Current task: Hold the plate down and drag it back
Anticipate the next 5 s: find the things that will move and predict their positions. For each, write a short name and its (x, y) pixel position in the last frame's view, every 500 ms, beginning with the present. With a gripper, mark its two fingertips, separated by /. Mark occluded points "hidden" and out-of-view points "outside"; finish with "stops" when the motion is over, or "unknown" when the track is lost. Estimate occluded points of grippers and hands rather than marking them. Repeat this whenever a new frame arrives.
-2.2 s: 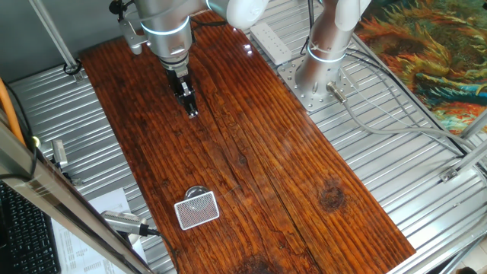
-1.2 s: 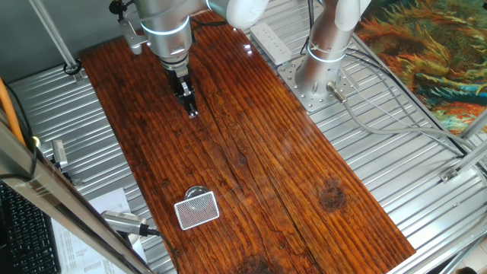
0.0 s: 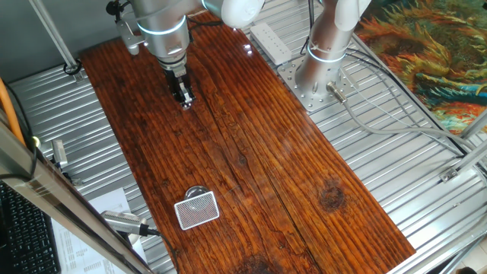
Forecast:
black robot gripper: (188, 108)/(188, 104) (188, 108)/(188, 104) (184, 122)/(184, 117) (179, 139)/(179, 133) (175, 150)/(175, 144) (174, 153)/(174, 147) (175, 152)/(175, 146) (177, 160)/(177, 153) (180, 170)/(180, 164) (183, 175)/(182, 170) (185, 178)/(184, 175)

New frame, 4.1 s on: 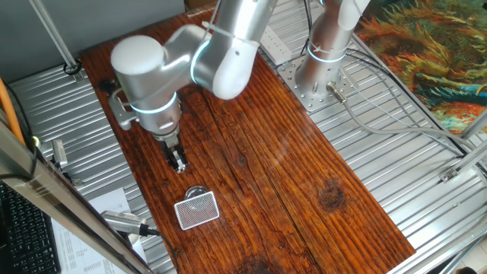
black robot gripper: (181, 172)/(181, 166) (183, 176)/(183, 171) (185, 179)/(184, 176) (187, 184)/(186, 182) (189, 190)/(188, 189) (190, 193)/(189, 192) (192, 195)/(191, 194) stops

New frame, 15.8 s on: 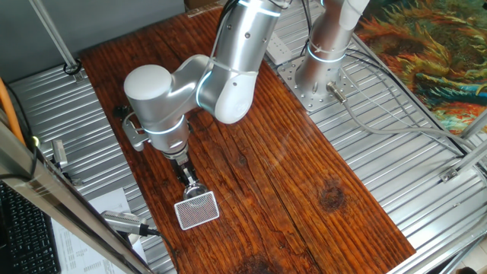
small round metal plate: (196, 194) (195, 193) (194, 192) (194, 191) (193, 190) (193, 189) (192, 188) (191, 186) (190, 184) stops
black robot gripper: (193, 191)/(193, 190) (193, 190)/(192, 188) (193, 189)/(192, 187) (192, 188)/(191, 186) (192, 187)/(191, 186) (191, 186)/(190, 184) (190, 184)/(190, 183) (189, 182)/(189, 181) (188, 180)/(188, 178) stops

